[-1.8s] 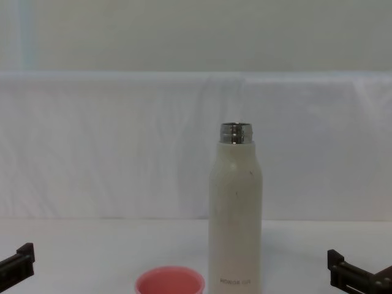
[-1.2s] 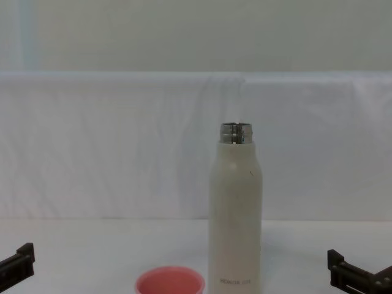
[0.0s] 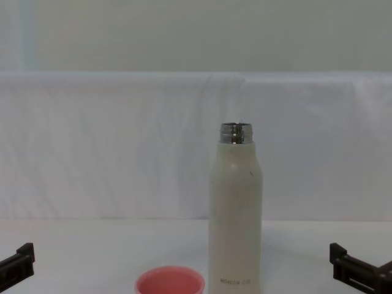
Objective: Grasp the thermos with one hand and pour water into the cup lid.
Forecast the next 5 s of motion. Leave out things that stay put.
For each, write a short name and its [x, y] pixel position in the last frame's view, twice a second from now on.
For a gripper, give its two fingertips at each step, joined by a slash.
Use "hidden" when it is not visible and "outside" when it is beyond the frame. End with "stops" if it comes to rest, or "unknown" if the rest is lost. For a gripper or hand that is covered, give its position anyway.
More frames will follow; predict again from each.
robot's right gripper: [331, 245]/outside [309, 237]/[365, 229] [281, 242]/[330, 231] [267, 232]/[313, 220] [251, 223]/[295, 211] [239, 220]/[282, 208] [231, 214]/[274, 203] [224, 211]/[265, 201] [218, 206]/[259, 195] [210, 203]/[252, 193] [208, 203]/[250, 192]

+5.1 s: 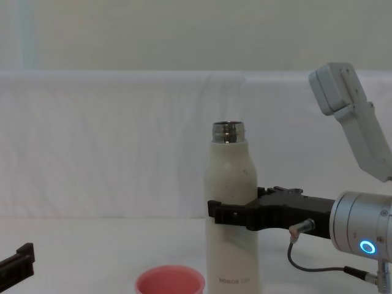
white thermos bottle: [232, 216] [233, 216] [234, 216] [233, 216] [237, 211] [253, 200] [276, 213] [279, 229] [273, 237] [273, 240] [272, 246]
robot's right gripper: [208, 203]/[249, 192] [205, 204]/[246, 193] [204, 203]/[245, 193] [205, 203]/[245, 193] [206, 201]/[245, 191] [223, 188]/[264, 172] [244, 211]/[281, 179] [244, 236]/[274, 191] [240, 254]/[263, 201] [244, 261]/[262, 204] [248, 271]/[258, 210]

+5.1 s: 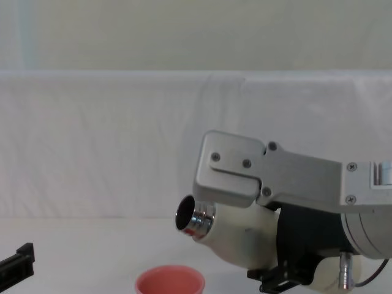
white thermos bottle: [272, 246] [276, 250] [280, 255] [280, 255] [278, 255] [276, 253] [276, 250] [276, 247] [276, 246] [274, 244] [273, 242]
robot's right gripper: [249, 272]/[258, 211] [255, 276]/[262, 212] [261, 282]/[264, 218] [264, 284]/[265, 219] [263, 280]/[261, 215] [262, 279]/[259, 214] [265, 276]/[260, 211] [266, 273]/[259, 208] [267, 273]/[258, 208] [267, 270]/[257, 206] [265, 268]/[254, 204]

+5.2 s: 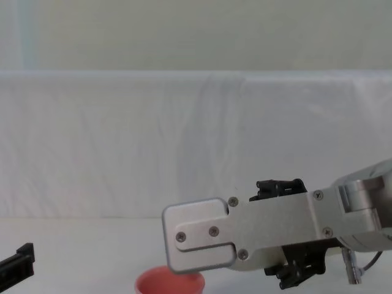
white thermos bottle: [272, 241] [271, 241] [271, 241] [271, 238] [271, 238] [271, 238] [269, 239] [273, 227] [282, 207] [291, 182] [287, 171]
robot's right gripper: [265, 268]/[254, 204] [265, 268]/[253, 204] [265, 268]/[253, 205] [265, 265]/[253, 202] [266, 265]/[253, 202] [265, 266]/[253, 203] [265, 267]/[252, 204] [262, 259]/[253, 196] [263, 232]/[268, 169] [260, 192]/[294, 144] [252, 170]/[296, 143]

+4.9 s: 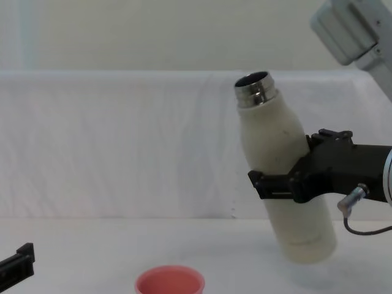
white thermos bottle: [286, 171] [286, 174] [273, 182] [257, 195] [248, 208] [247, 214] [246, 215] [243, 216] stops
robot's right gripper: [251, 173]/[294, 142] [259, 163]/[303, 150] [244, 165]/[286, 159] [227, 176]/[268, 172] [220, 192]/[261, 186] [220, 198]/[260, 192] [218, 199]/[258, 193] [215, 202]/[255, 194] stops

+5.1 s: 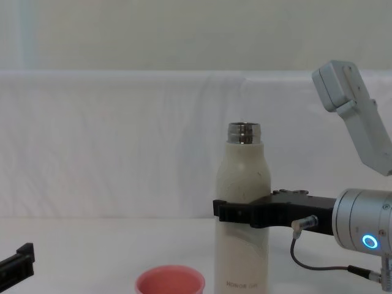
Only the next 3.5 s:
robot's right gripper: [213, 203]/[255, 195] [219, 200]/[261, 193] [228, 200]/[272, 192] [255, 207]/[302, 198] [251, 237]/[300, 226] [244, 251]/[294, 241] stops

